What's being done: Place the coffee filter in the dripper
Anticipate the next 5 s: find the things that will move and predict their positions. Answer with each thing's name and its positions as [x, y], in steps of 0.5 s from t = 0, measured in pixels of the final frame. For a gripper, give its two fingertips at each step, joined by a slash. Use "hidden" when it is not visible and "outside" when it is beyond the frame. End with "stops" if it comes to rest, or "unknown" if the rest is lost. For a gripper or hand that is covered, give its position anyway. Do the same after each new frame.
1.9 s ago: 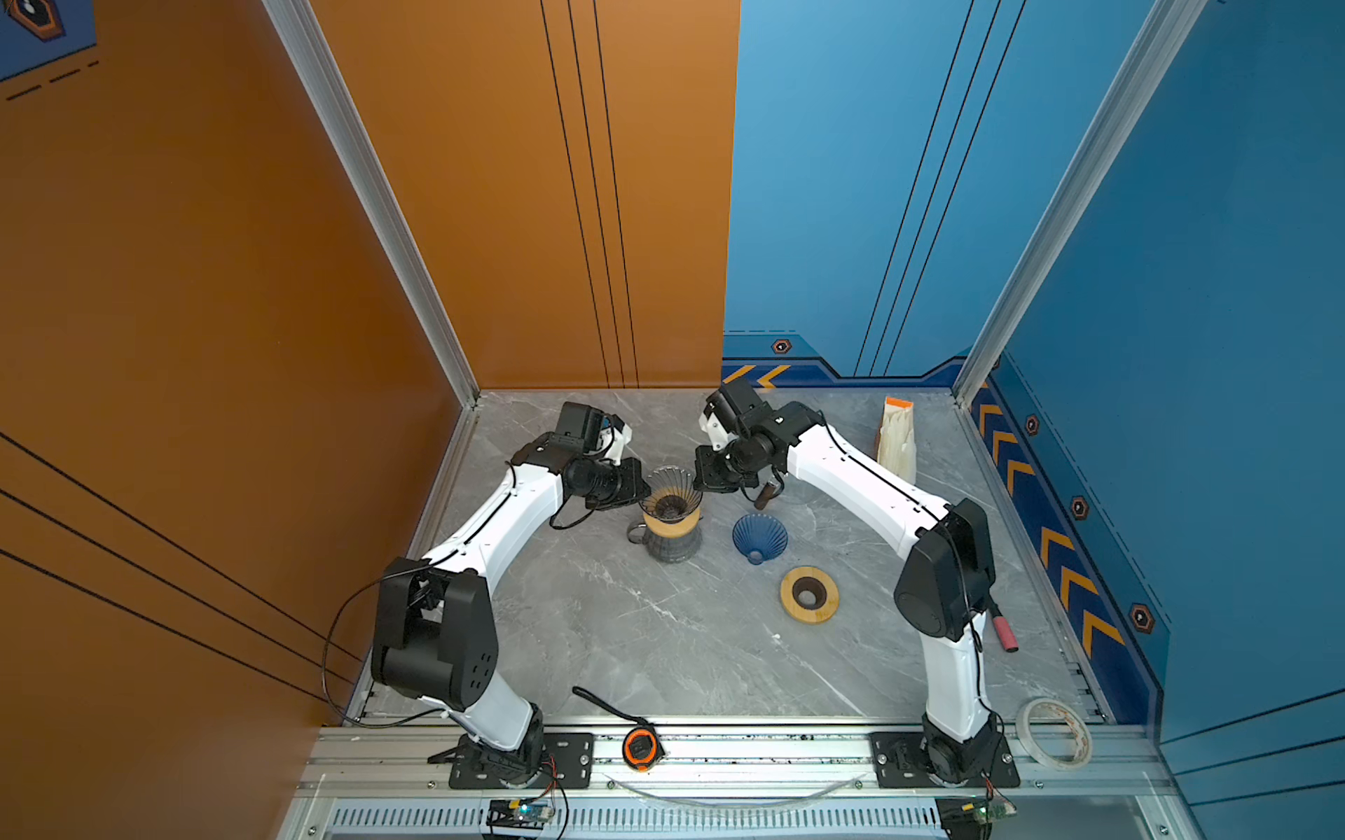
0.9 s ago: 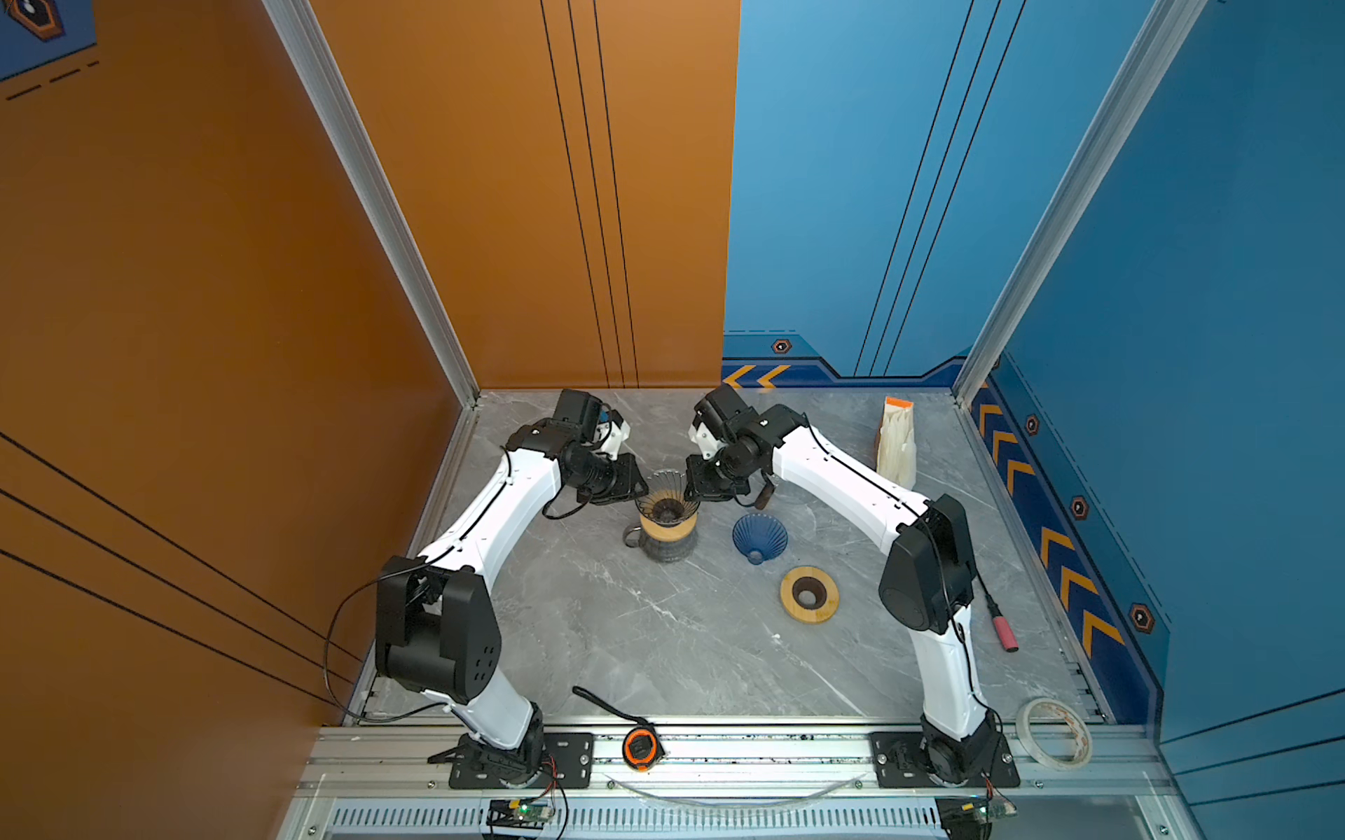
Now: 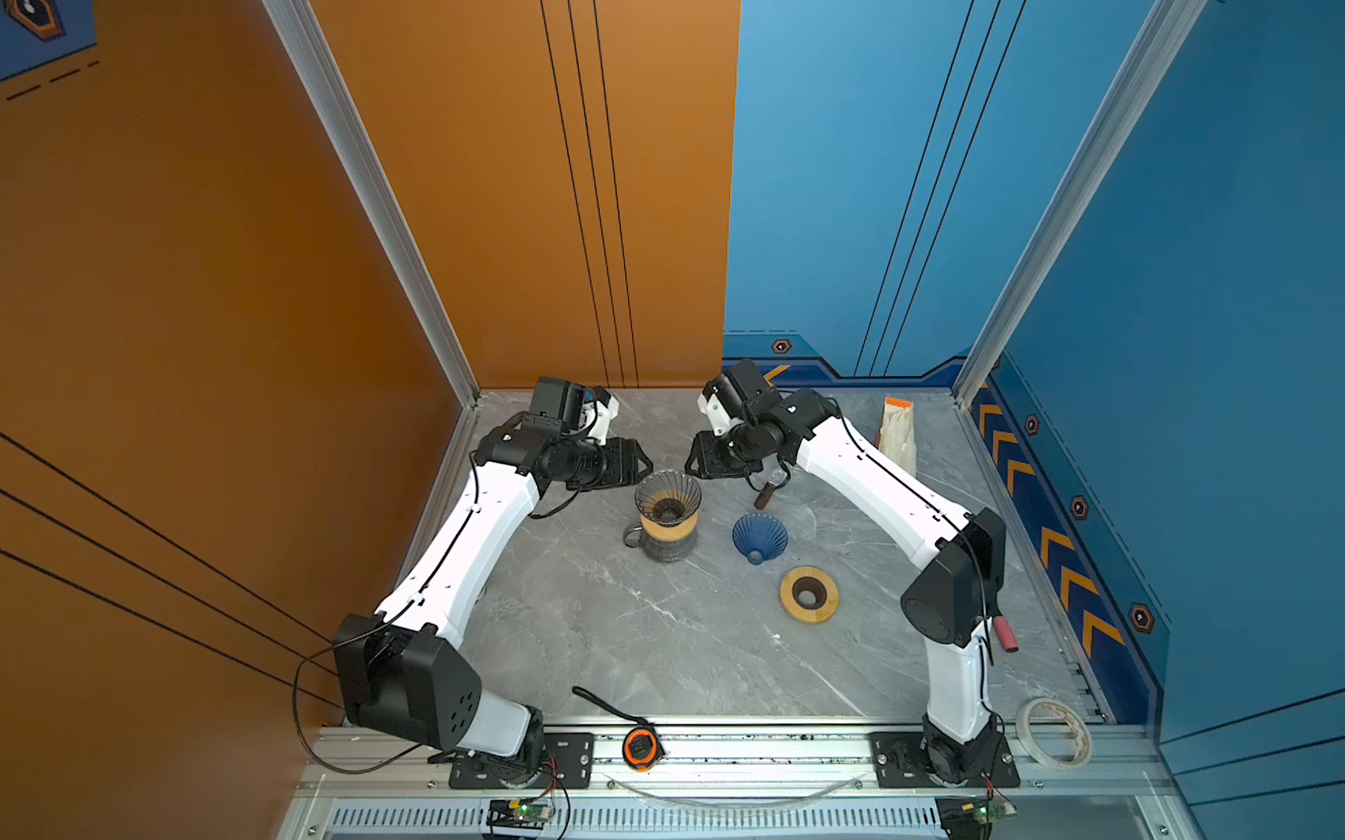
robot's left gripper: [623, 470]/[653, 465] [623, 466]/[668, 465] [645, 472]/[691, 475] [686, 474]/[732, 484] [704, 461]/[750, 472] [705, 461]/[752, 471] [698, 459]/[744, 469] stops
robot's right gripper: [690, 469]/[709, 468] [725, 463]/[746, 460] [826, 466]/[847, 468] [907, 483]/[927, 489] [922, 489]/[936, 496] [912, 477]/[924, 483] [909, 475]/[919, 480] [914, 479]/[914, 480] [916, 478]/[917, 478] [921, 469]/[921, 470] [914, 483]/[915, 483]

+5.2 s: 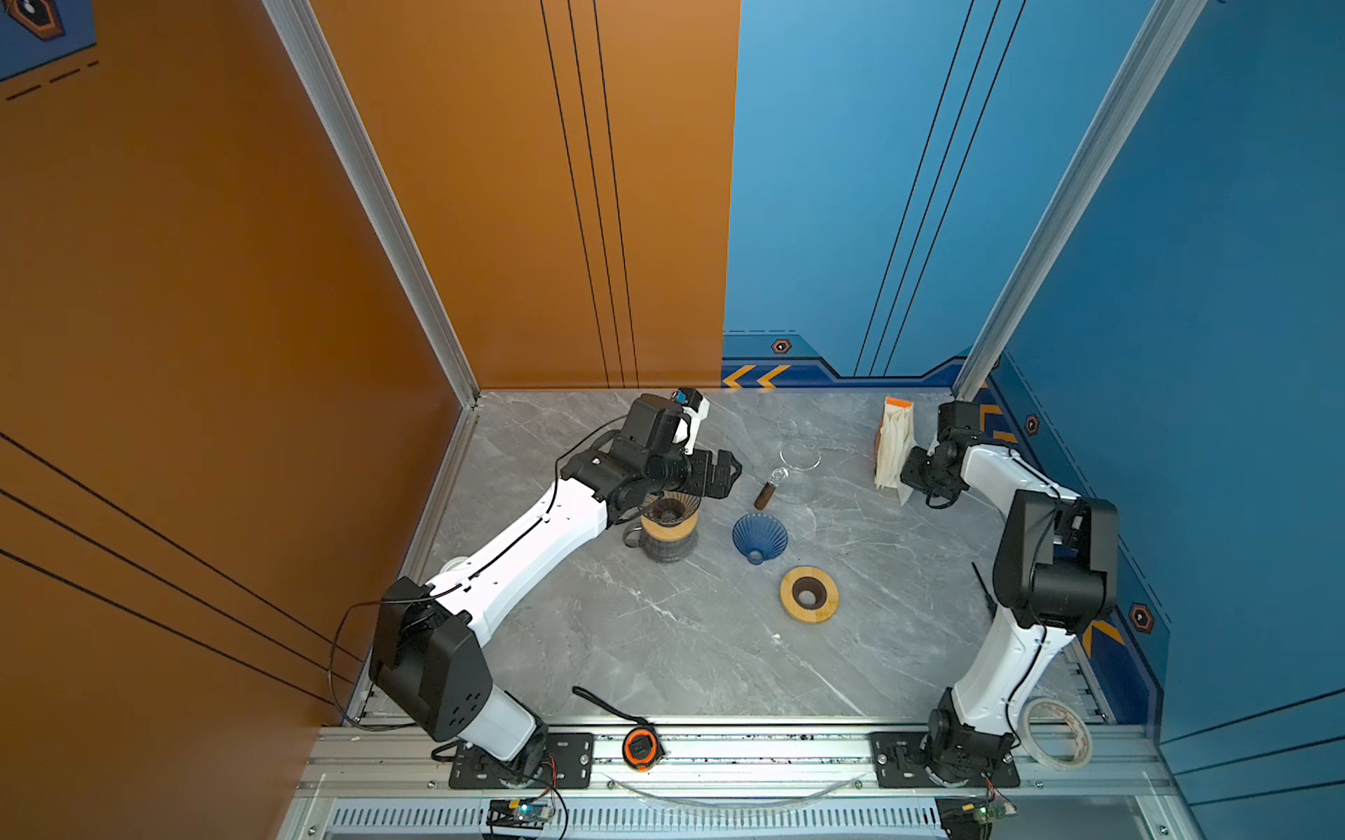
white paper coffee filter: [904, 462] [904, 462] [904, 462] [904, 462] [906, 458] [912, 451] [921, 447] [890, 439] [826, 433] [738, 454] [689, 468]
robot's left gripper: [694, 458]/[740, 467] [694, 455]/[741, 463] [695, 455]/[741, 464] [695, 455]/[741, 464] [695, 456]/[741, 464] [695, 456]/[741, 465] [695, 456]/[742, 465] [696, 454]/[742, 463] [679, 453]/[728, 465] [647, 465]/[698, 475] [616, 472]/[668, 474]
robot's right gripper: [913, 480]/[917, 482] [909, 476]/[919, 481] [911, 478]/[915, 480] [913, 478]/[914, 478] [916, 468]/[917, 468] [924, 459]/[925, 460] [931, 454]/[932, 454] [914, 448]/[915, 449] [834, 432]/[834, 433] [740, 456]/[741, 455] [693, 469]/[694, 469]

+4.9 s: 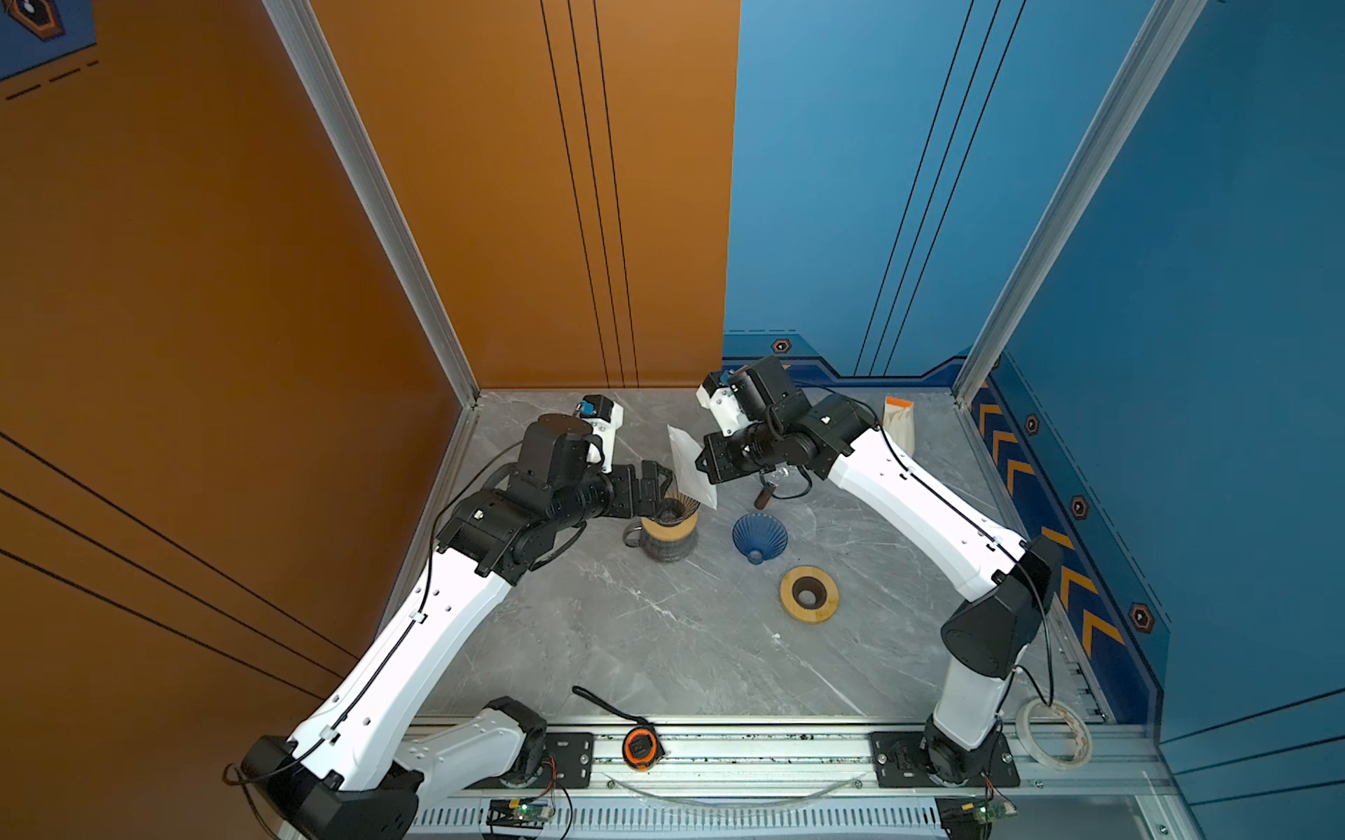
white paper coffee filter: [691, 466] [678, 475] [671, 483] stops
robot's left gripper: [619, 473]/[672, 476] [620, 476]/[668, 472] [622, 479]/[661, 471] [624, 485]/[661, 476] [631, 489]/[660, 481] [631, 493]/[653, 487] stops
robot's right gripper: [699, 465]/[700, 465] [686, 473]/[687, 472] [678, 482]/[679, 482] [676, 491]/[677, 490] [675, 489]/[676, 489] [670, 488]/[682, 486] [675, 475]/[694, 471] [688, 474]/[709, 470] [689, 482]/[710, 478] [687, 486]/[708, 482] [687, 494]/[707, 490]

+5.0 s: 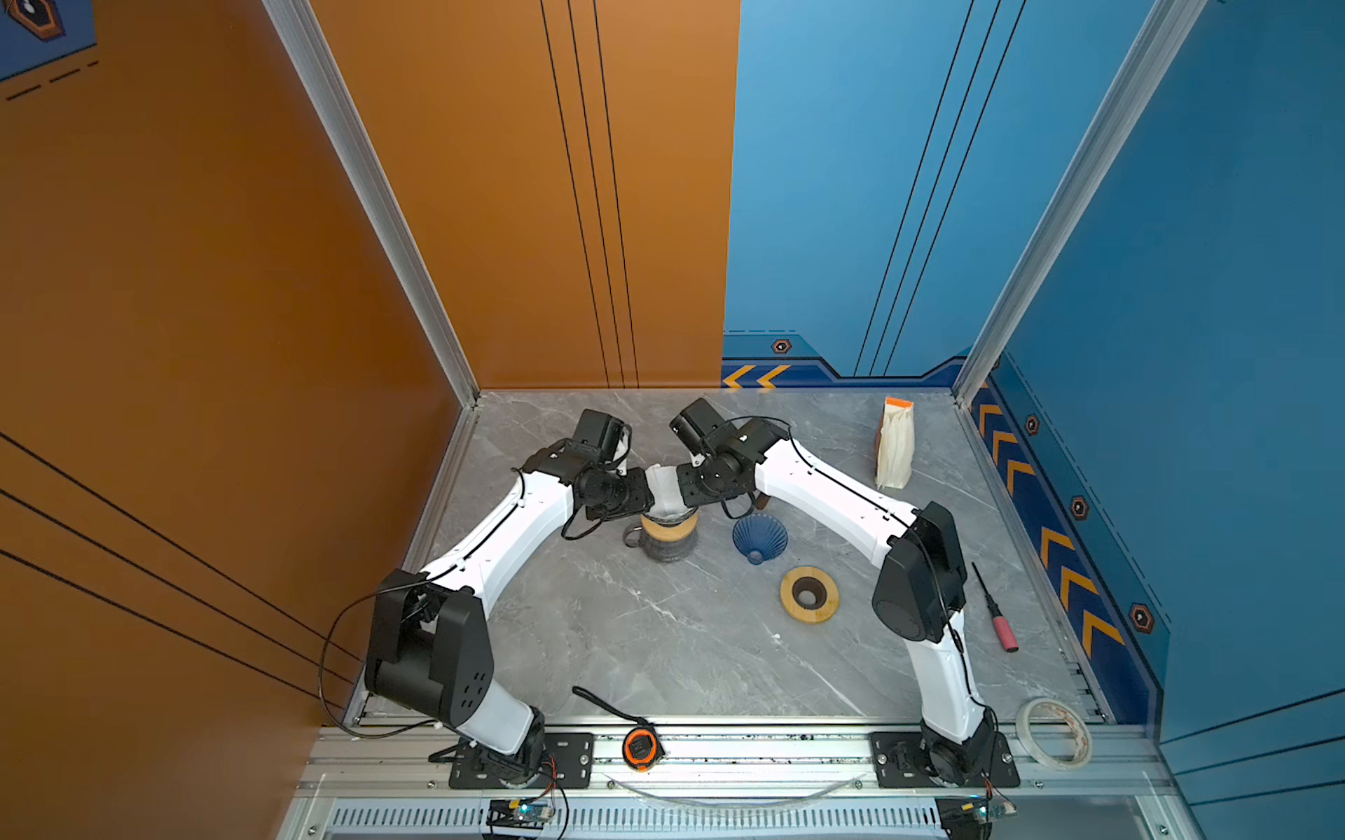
robot's left gripper: [635, 501]/[654, 496] [634, 501]/[654, 496] [636, 487]/[657, 481] [631, 482]/[656, 477] [628, 482]/[656, 476] [610, 463]/[652, 458] [616, 467]/[666, 475] [656, 498]/[704, 522] [669, 520]/[717, 548] [667, 532]/[715, 560] [668, 535]/[716, 563]
robot's right gripper: [687, 494]/[707, 490] [687, 493]/[709, 489] [677, 485]/[703, 480] [677, 479]/[707, 473] [682, 483]/[712, 476] [700, 463]/[733, 458] [757, 471]/[790, 474] [820, 511]/[850, 524] [838, 576]/[866, 596] [824, 592]/[845, 613] [820, 596]/[836, 614]

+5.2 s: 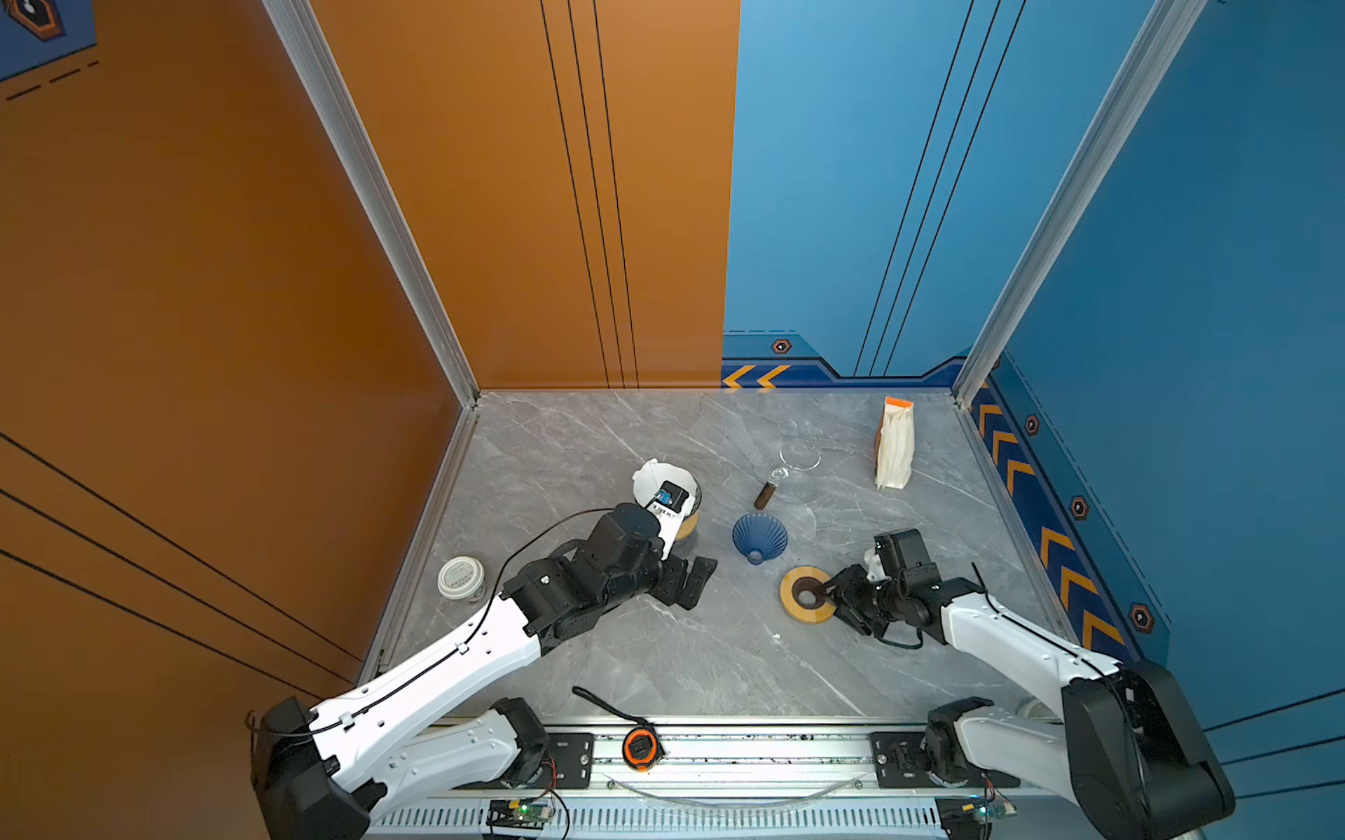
wooden ring holder: [809, 594] [804, 591] [800, 585] [798, 580] [797, 571] [811, 567] [834, 538] [832, 487] [812, 449] [800, 435] [798, 437]
robot's left gripper: [670, 536]/[717, 564] [673, 530]/[721, 558] [678, 531]/[725, 559] [679, 532]/[725, 559] [679, 532]/[726, 560] [679, 532]/[726, 559] [685, 520]/[732, 548] [695, 487]/[744, 513] [680, 474]/[729, 493] stops
robot's right gripper: [817, 594]/[832, 611] [815, 591]/[827, 604] [812, 581]/[822, 592] [811, 575]/[817, 582] [809, 565]/[812, 568] [824, 562]/[827, 566] [849, 532]/[852, 535] [845, 484]/[848, 487] [826, 439]/[828, 442] [813, 429]/[815, 432] [809, 433]/[812, 436]

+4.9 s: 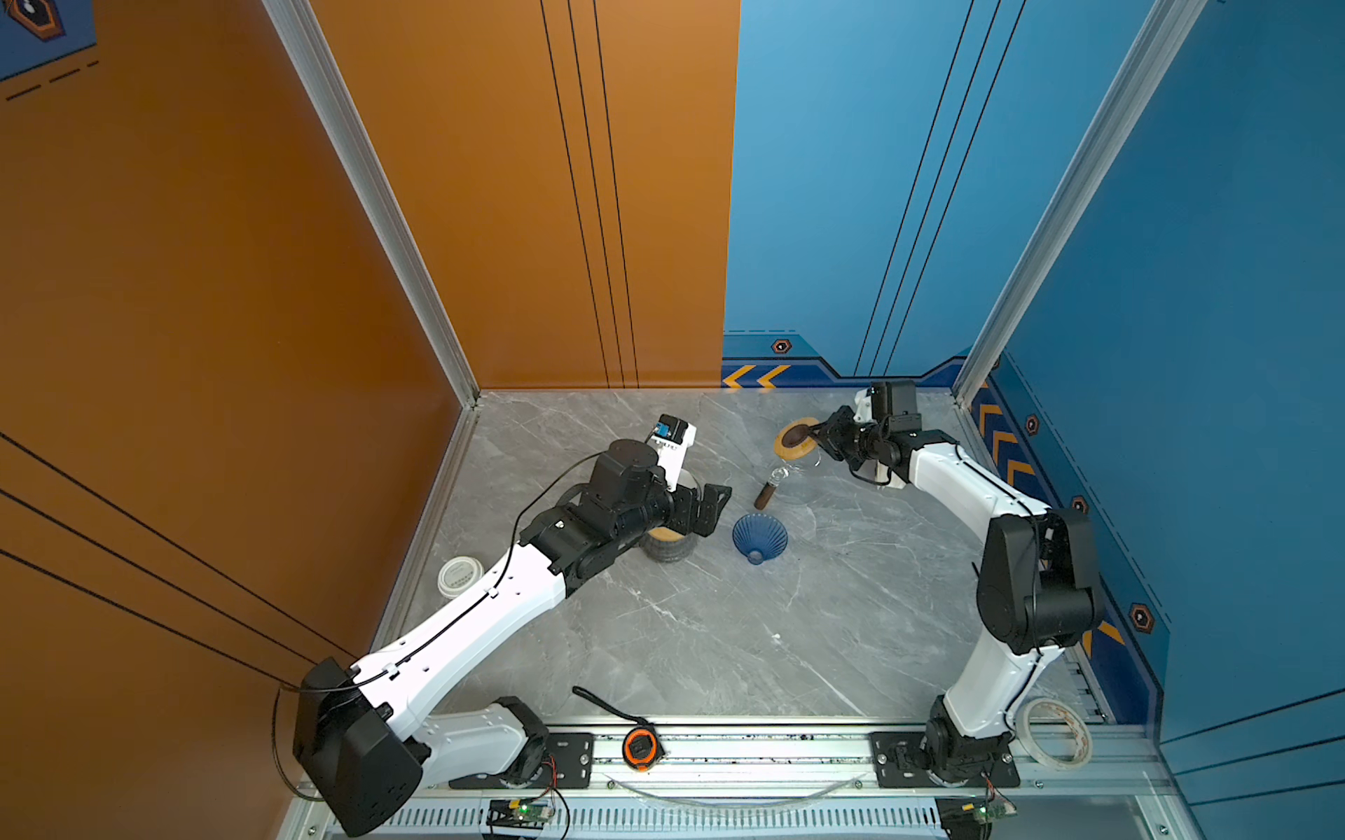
robot's left gripper: [681, 472]/[729, 491] [682, 470]/[730, 490] [686, 472]/[733, 491] [688, 472]/[736, 493] [691, 475]/[739, 496] [692, 474]/[739, 495] [690, 473]/[738, 495] [682, 463]/[732, 490] [657, 472]/[708, 500] [639, 513]/[689, 537] [631, 535]/[681, 556]
robot's right gripper: [810, 432]/[812, 435] [807, 432]/[810, 435] [808, 434]/[810, 437] [812, 440]/[816, 447] [817, 441]/[823, 451] [827, 438]/[833, 448] [831, 441]/[838, 451] [836, 436]/[850, 447] [808, 473]/[829, 479] [789, 511]/[813, 513] [781, 529]/[805, 531]

